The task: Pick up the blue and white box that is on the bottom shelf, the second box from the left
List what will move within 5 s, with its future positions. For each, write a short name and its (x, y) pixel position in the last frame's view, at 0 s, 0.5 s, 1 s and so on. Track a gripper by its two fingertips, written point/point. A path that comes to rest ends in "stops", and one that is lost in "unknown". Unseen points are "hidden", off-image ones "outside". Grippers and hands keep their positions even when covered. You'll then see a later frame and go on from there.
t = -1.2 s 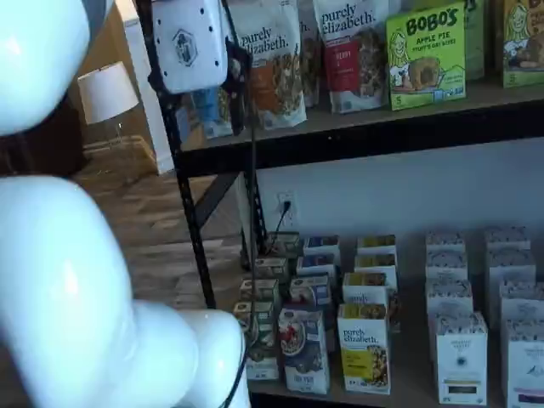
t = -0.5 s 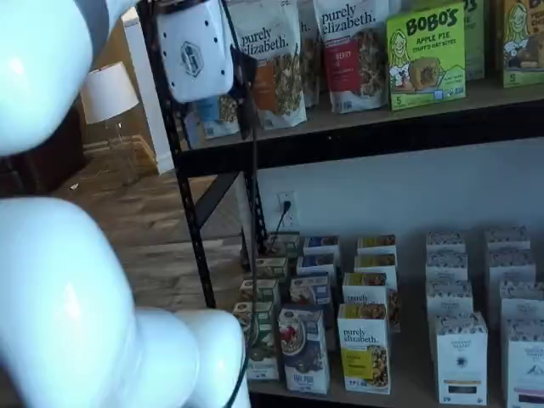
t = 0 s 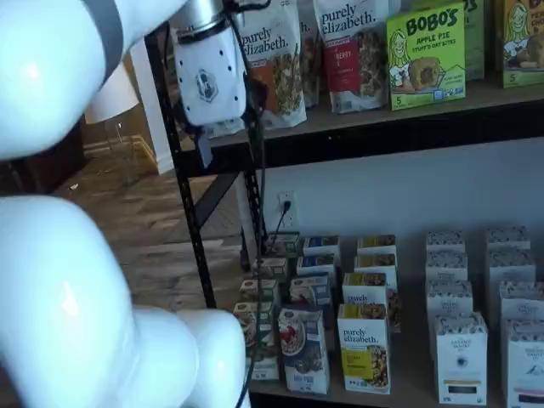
gripper: (209, 159)/(255, 152) (217, 177)/(262, 171) (226, 196)/(268, 190) (230, 217)/(271, 212) (236, 232)/(275, 227) (241, 247)/(279, 244) (252, 264)/(289, 261) (261, 281)/(297, 280) (266, 296)/(301, 295) (271, 307)/(305, 304) (274, 315)/(307, 311)

